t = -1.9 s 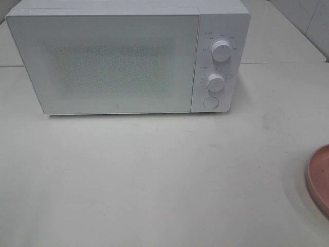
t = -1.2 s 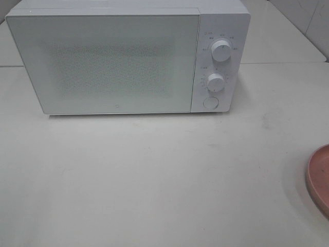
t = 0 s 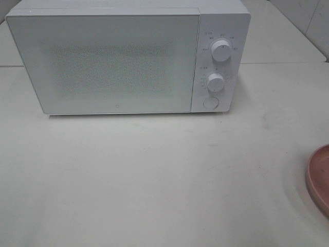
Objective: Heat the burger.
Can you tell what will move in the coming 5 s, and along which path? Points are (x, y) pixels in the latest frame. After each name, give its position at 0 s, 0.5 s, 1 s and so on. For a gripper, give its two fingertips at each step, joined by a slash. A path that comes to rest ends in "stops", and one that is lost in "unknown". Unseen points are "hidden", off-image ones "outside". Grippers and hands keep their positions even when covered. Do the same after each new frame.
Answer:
black robot gripper: outside (301, 66)/(304, 64) (291, 57)/(294, 54) (270, 50)/(274, 47) (258, 50)/(262, 47) (232, 77)/(237, 74) (229, 87)/(233, 84) (232, 92)/(237, 88) (241, 107)/(244, 104) (239, 121)/(240, 118) (230, 121)/(231, 117)

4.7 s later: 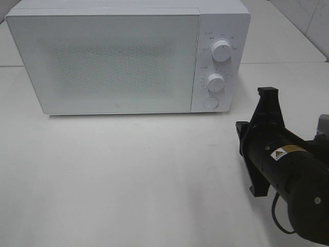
white microwave door: (109, 64) (109, 64) (109, 64) (109, 64) (109, 64) (109, 64) (109, 64) (102, 76) (89, 96) (64, 113) (58, 116)
black robot gripper: (237, 127)/(238, 123) (226, 117)/(227, 113) (214, 107)/(215, 102) (210, 106)/(211, 102) (210, 104)/(211, 100) (209, 103)/(210, 100) (207, 104)/(208, 100) (206, 104)/(207, 100) (206, 103)/(207, 99) (207, 102)/(208, 99) (210, 103)/(211, 99)

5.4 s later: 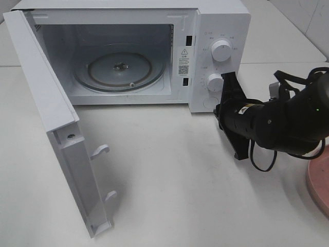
black robot gripper: (215, 112)/(217, 108) (210, 129)/(213, 126) (220, 158)/(223, 155) (268, 166)/(272, 164) (306, 169)/(312, 167) outside (306, 165)/(328, 154) (305, 177)/(328, 165) (299, 182)/(328, 171) (296, 195)/(328, 182) (291, 203)/(328, 188)

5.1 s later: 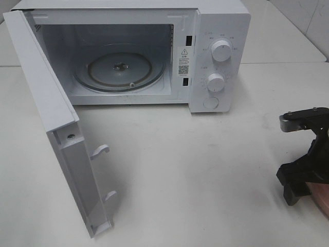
pink plate: (324, 180) (324, 180) (326, 183) (328, 185) hidden hidden hidden hidden hidden (327, 152) (322, 150)
black robot gripper: (290, 205)/(327, 189) (291, 208)/(326, 192) (305, 206)/(324, 196) (318, 204)/(323, 199) (323, 200)/(326, 195) (328, 197)/(328, 193) (326, 199)/(328, 195) (328, 186)/(328, 183) (328, 181)/(328, 178) (328, 183)/(328, 179) (327, 184)/(328, 178)

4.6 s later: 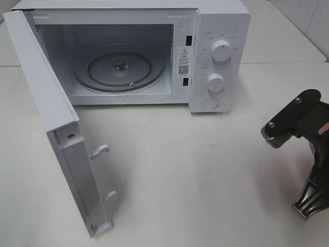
pink plate: (327, 152) (321, 149) (316, 147) (302, 152) (284, 157) (259, 157) (233, 156) (215, 153) (204, 139) (192, 126) (189, 118)
burger: hidden hidden (322, 120) (304, 122) (279, 126) (248, 123) (215, 119) (197, 113) (185, 104) (173, 95) (168, 91)
black robot gripper: (328, 184)/(328, 179) (327, 184)/(327, 178) (324, 183)/(325, 177) (318, 193)/(319, 186) (305, 200)/(306, 193) (282, 202)/(283, 195) (256, 202)/(257, 195) (241, 199)/(242, 191) (234, 181)/(235, 174) (227, 163)/(228, 156) (227, 152)/(228, 145)

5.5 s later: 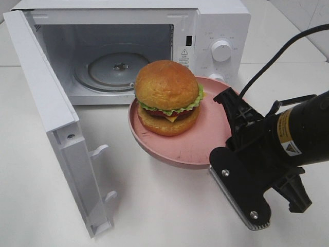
pink plate: (190, 122) (183, 121) (180, 118) (158, 105) (144, 100) (132, 95) (121, 86) (115, 77) (111, 69) (107, 63) (104, 59)
burger: (168, 98) (159, 99) (158, 96) (139, 82) (125, 77) (114, 74) (103, 67) (98, 59) (96, 51) (94, 44) (93, 40)
black robot gripper: (232, 149)/(233, 142) (230, 144)/(232, 137) (229, 139)/(230, 132) (206, 125)/(208, 118) (187, 116)/(188, 110) (169, 108)/(171, 102) (153, 96)/(154, 90) (141, 84)/(142, 79) (132, 76)/(134, 71) (123, 72)/(125, 67) (118, 69)/(120, 64)

